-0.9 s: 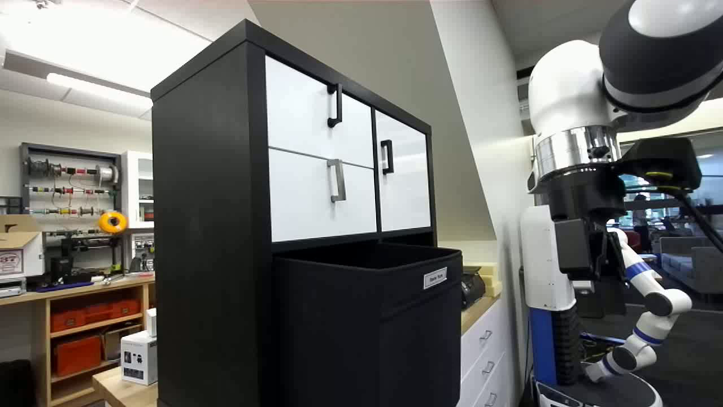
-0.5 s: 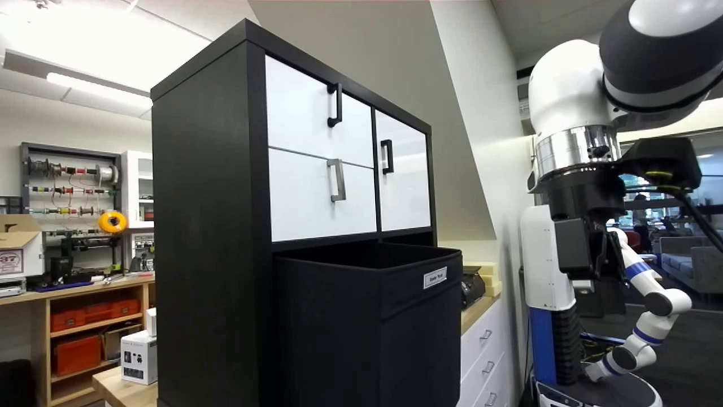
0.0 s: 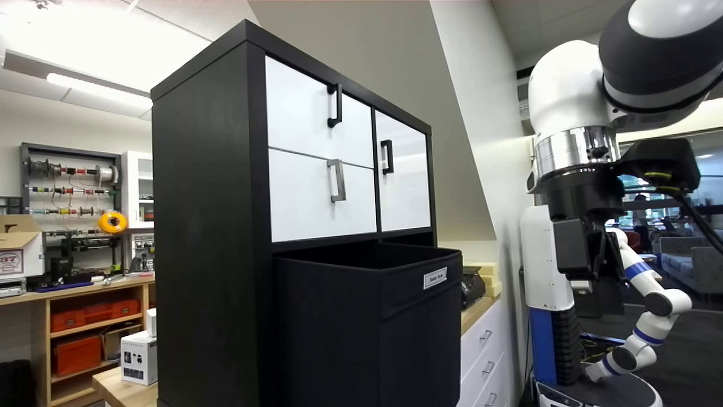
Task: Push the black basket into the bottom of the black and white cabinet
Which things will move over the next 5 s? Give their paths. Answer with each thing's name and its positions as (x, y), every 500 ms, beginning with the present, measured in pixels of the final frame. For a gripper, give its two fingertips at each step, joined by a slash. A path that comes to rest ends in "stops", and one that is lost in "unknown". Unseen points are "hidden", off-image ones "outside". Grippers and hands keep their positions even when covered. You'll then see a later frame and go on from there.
black fabric basket: (364, 330) (364, 330) (364, 330) (364, 330) (364, 330) (364, 330) (364, 330) (357, 330) (349, 329) (337, 327) (329, 326)
gripper: (611, 313)/(590, 317) (578, 319)/(554, 324) (537, 333)/(515, 341) (513, 339)/(493, 349) (498, 355)/(479, 368) (476, 359)/(466, 366) (440, 349)/(440, 349) (428, 346)/(428, 346) (406, 336)/(406, 336) (379, 333)/(378, 333) (362, 337)/(362, 337)

